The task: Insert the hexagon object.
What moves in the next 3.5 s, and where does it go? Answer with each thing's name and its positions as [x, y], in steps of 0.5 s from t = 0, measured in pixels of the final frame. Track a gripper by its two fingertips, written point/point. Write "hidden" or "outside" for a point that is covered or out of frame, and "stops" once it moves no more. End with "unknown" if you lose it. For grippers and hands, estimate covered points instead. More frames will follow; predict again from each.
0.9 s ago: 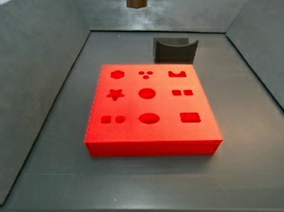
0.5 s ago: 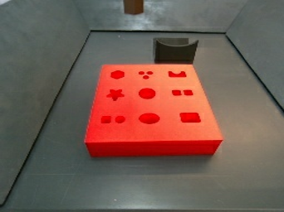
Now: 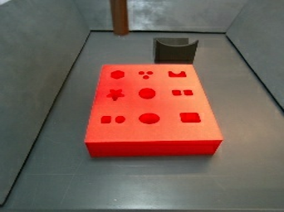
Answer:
brown hexagonal peg: [119, 9] [112, 21] [115, 38] [117, 47] [115, 53] [115, 54] [113, 57] [110, 61]
robot gripper: outside [100, 18]/[121, 17] [105, 35]/[124, 34] [108, 45]/[126, 44] [105, 51]/[124, 50] [105, 52]/[124, 51] [103, 56]/[121, 55] [101, 60]/[118, 59]

